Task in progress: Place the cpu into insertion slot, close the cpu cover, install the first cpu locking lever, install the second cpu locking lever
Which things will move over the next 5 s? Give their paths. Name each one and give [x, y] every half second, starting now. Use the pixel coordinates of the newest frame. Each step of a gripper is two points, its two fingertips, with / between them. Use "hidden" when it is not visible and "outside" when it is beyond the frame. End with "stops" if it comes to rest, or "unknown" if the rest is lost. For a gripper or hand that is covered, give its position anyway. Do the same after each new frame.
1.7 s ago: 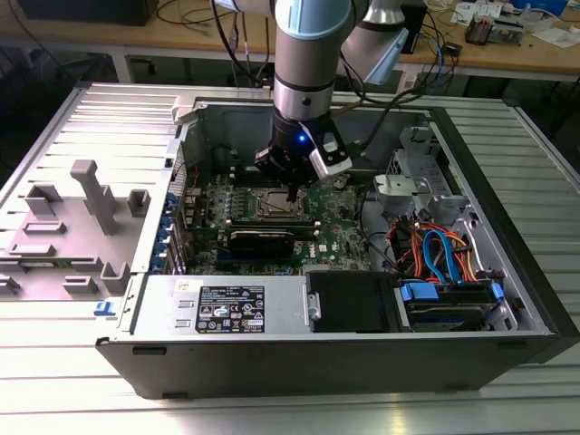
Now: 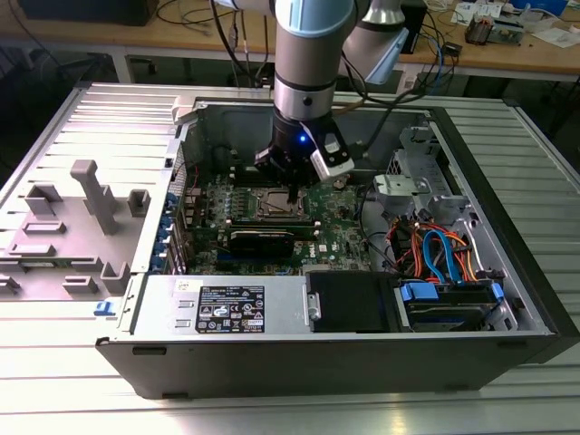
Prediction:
gripper: [292, 198]/[292, 198] [292, 200]/[292, 200] [282, 206]/[282, 206] [279, 207]/[279, 207] stops

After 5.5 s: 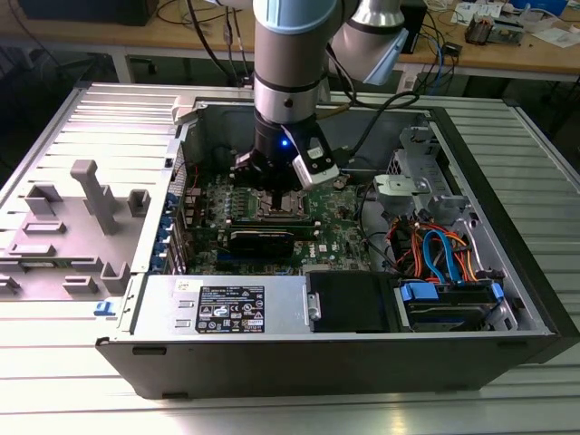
gripper: [276, 204]/[276, 204] [272, 204]/[271, 204] [267, 205]/[267, 205] [265, 208]/[265, 208] [263, 212]/[262, 212] [261, 215]/[261, 215] [259, 215]/[259, 215] stops

